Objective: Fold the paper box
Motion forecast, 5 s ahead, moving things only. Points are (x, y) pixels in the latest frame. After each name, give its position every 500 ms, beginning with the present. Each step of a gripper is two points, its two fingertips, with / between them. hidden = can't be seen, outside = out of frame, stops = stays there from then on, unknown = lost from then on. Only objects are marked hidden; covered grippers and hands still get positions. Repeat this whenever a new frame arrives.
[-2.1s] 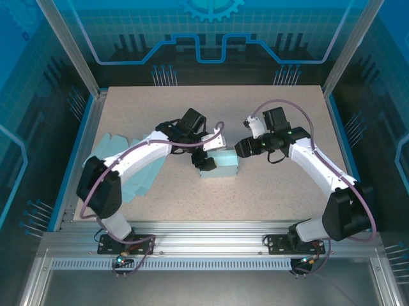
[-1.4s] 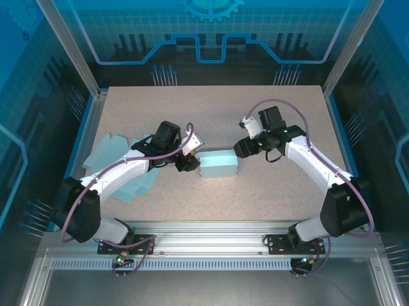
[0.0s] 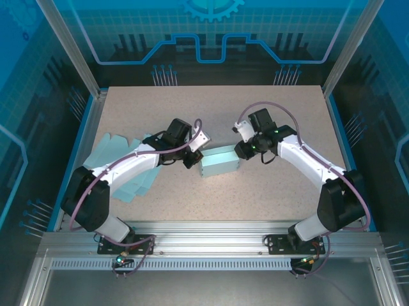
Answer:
robot's left gripper: (201, 156)/(201, 156) (199, 153)/(199, 154) (197, 152)/(199, 153) (195, 150)/(199, 151) (191, 148)/(198, 149) (188, 148)/(193, 149) (192, 147)/(195, 148) (195, 148)/(195, 148) (195, 148)/(195, 148) (194, 150)/(195, 150) (193, 153)/(196, 154)
robot's right gripper: (237, 151)/(241, 149) (238, 150)/(239, 150) (235, 152)/(236, 152) (237, 152)/(238, 152) (237, 152)/(237, 152) (236, 153)/(237, 153) (236, 153)/(236, 153) (234, 152)/(234, 152) (231, 150)/(231, 150) (232, 154)/(232, 153) (231, 153)/(232, 153)

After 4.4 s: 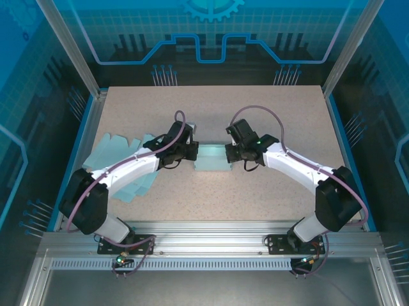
light blue folded paper box: (213, 157) (213, 158) (208, 160) (206, 161) (206, 161) (207, 161) (208, 161) (208, 161) (211, 163) (214, 166) (224, 170)
robot's left gripper: (194, 149)/(195, 149) (195, 152)/(195, 152) (187, 153)/(203, 156) (180, 155)/(195, 153) (184, 157)/(193, 155) (186, 155)/(194, 153) (186, 155)/(194, 152) (185, 155)/(193, 152) (183, 165)/(192, 162) (200, 170)/(207, 170) (217, 171)/(224, 174)
robot's right gripper: (231, 152)/(232, 151) (232, 153)/(232, 153) (227, 155)/(227, 155) (225, 155)/(225, 155) (224, 155)/(225, 155) (217, 160)/(228, 157) (217, 148)/(232, 148) (219, 149)/(224, 150) (217, 149)/(221, 149) (222, 147)/(226, 148) (230, 148)/(239, 150)

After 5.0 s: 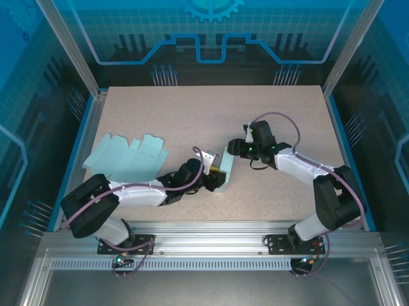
light blue folded paper box: (224, 170) (225, 170) (225, 169) (228, 164) (239, 153) (249, 143) (259, 133) stops
light blue flat box blank: (127, 166) (127, 166) (127, 166) (127, 166) (127, 166) (127, 166) (127, 166) (127, 166) (127, 166) (131, 158) (182, 142)
robot's left gripper: (217, 171)/(224, 174) (218, 170)/(226, 173) (219, 169)/(226, 173) (206, 165)/(216, 170) (177, 151)/(190, 152) (162, 150)/(177, 148) (140, 158)/(159, 148) (112, 176)/(121, 156) (113, 189)/(120, 169) (135, 173)/(139, 166) (181, 157)/(184, 153)
robot's right gripper: (230, 148)/(239, 150) (226, 152)/(246, 156) (221, 159)/(233, 162) (231, 156)/(237, 160) (258, 137)/(262, 142) (266, 132)/(270, 142) (273, 138)/(284, 156) (285, 137)/(304, 151) (276, 131)/(298, 141) (274, 131)/(296, 139) (271, 129)/(294, 137)

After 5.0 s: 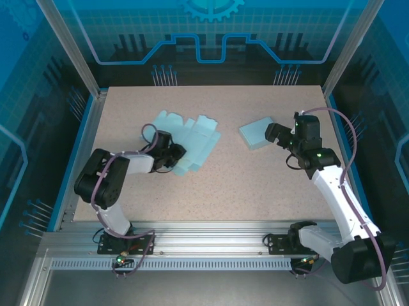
light blue flat box blank: (182, 142) (194, 146) (194, 146) (190, 147) (189, 143) (189, 138) (188, 136) (186, 136) (189, 137) stops
robot's left gripper: (180, 156)/(183, 153) (180, 151)/(188, 144) (174, 148)/(180, 144) (168, 150)/(173, 146) (168, 150)/(173, 146) (166, 115)/(176, 114) (186, 98)/(191, 111) (194, 112)/(196, 124) (193, 112)/(195, 123) (185, 102)/(189, 115) (191, 118)/(192, 120)
robot's right gripper: (272, 129)/(294, 137) (236, 146)/(255, 151) (223, 145)/(238, 151) (214, 131)/(227, 133) (212, 133)/(216, 133) (212, 120)/(212, 119) (211, 114)/(211, 114) (208, 116)/(208, 116) (207, 118)/(207, 118) (205, 121)/(205, 121) (205, 120)/(205, 118)

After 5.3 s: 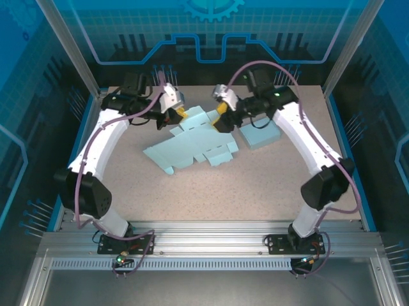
light blue flat box blank: (191, 140) (197, 132) (203, 124) (208, 133) (211, 150) (203, 155) (200, 157) (197, 158) (205, 158) (209, 152) (207, 151)
robot's left gripper: (187, 116)/(187, 117) (180, 110)/(180, 111) (178, 107)/(178, 109) (167, 114)/(175, 119) (158, 107)/(172, 114) (169, 120)/(177, 130) (174, 124)/(180, 134) (180, 128)/(181, 129) (182, 137)/(182, 137) stops
robot's right gripper: (212, 126)/(215, 114) (219, 118)/(223, 107) (217, 114)/(218, 114) (217, 129)/(217, 128) (214, 133)/(214, 132) (204, 136)/(204, 134) (201, 136)/(201, 135) (201, 137)/(202, 133) (210, 121)/(218, 114) (224, 107)/(239, 104) (210, 118)/(224, 118)

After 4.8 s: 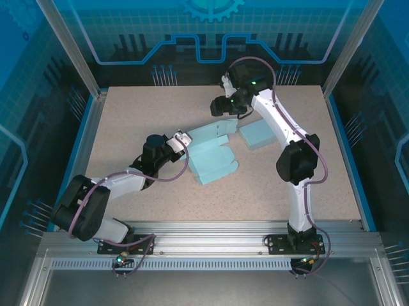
light blue flat box blank: (208, 150) (206, 151) (208, 158) (210, 166) (212, 173) (212, 173) (212, 173) (210, 172) (206, 172) (205, 168) (204, 161)
robot's left gripper: (182, 137)/(182, 137) (183, 136)/(183, 136) (182, 136)/(184, 138) (184, 132)/(190, 140) (194, 133)/(198, 142) (195, 137)/(200, 146) (191, 134)/(197, 143) (190, 140)/(195, 148) (187, 139)/(194, 149) (183, 127)/(192, 139) (185, 135)/(191, 143)
robot's right gripper: (214, 113)/(228, 112) (209, 125)/(221, 126) (210, 125)/(218, 127) (211, 127)/(216, 129) (211, 127)/(216, 129) (222, 132)/(228, 132) (238, 152)/(248, 153) (235, 151)/(245, 152) (233, 147)/(234, 147) (228, 140)/(228, 140) (227, 135)/(227, 135)

